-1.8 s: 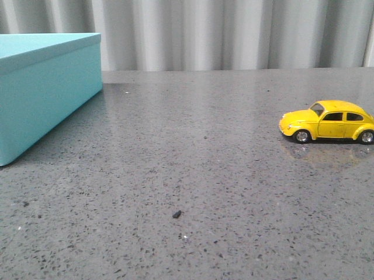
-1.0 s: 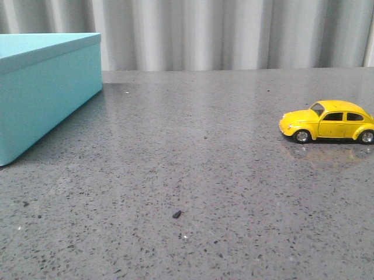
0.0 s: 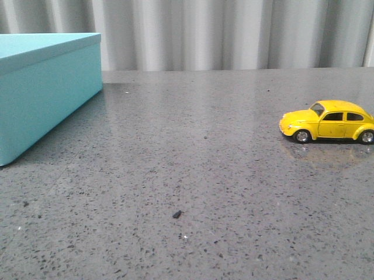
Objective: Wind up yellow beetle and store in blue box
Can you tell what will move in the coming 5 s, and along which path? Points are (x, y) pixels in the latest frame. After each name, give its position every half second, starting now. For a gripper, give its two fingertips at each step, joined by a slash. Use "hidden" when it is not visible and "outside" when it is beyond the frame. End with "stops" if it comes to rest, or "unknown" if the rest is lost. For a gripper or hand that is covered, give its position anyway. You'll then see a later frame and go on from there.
robot's right gripper: outside outside outside outside outside outside outside outside outside (366, 53)/(366, 53) (322, 73)/(322, 73)

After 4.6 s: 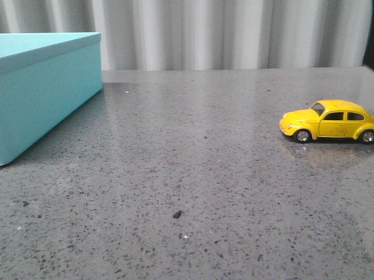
yellow toy beetle car: (330, 122) (330, 122) (326, 122) (322, 121) (337, 120) (362, 119) (331, 118) (226, 117) (120, 117) (99, 117) (99, 117)
robot's left gripper: outside outside outside outside outside outside outside outside outside outside outside/(91, 9)
robot's right gripper: (351, 65)/(351, 65) (319, 78)/(319, 78) (311, 99)/(311, 99) (307, 100)/(307, 100) (309, 101)/(309, 101) outside outside outside stops

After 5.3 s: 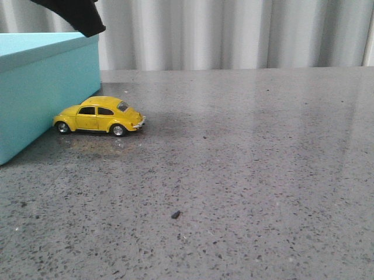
yellow toy beetle car: (99, 117) (99, 117) (99, 117) (99, 117) (104, 100) (115, 58) (101, 20) (6, 0) hidden hidden hidden
robot's left gripper: (93, 3)/(99, 25) (116, 60)/(106, 81) (114, 85)/(104, 110) (112, 96)/(104, 120) (117, 107)/(111, 127) (121, 107)/(118, 120) outside/(130, 4) outside outside outside/(4, 93) outside/(11, 71)

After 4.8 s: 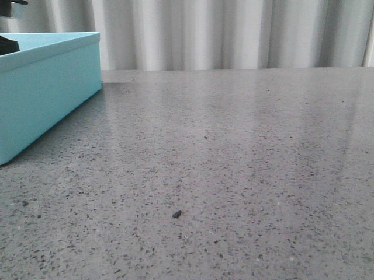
robot's left gripper: outside/(2, 97) outside outside outside outside outside outside outside stops

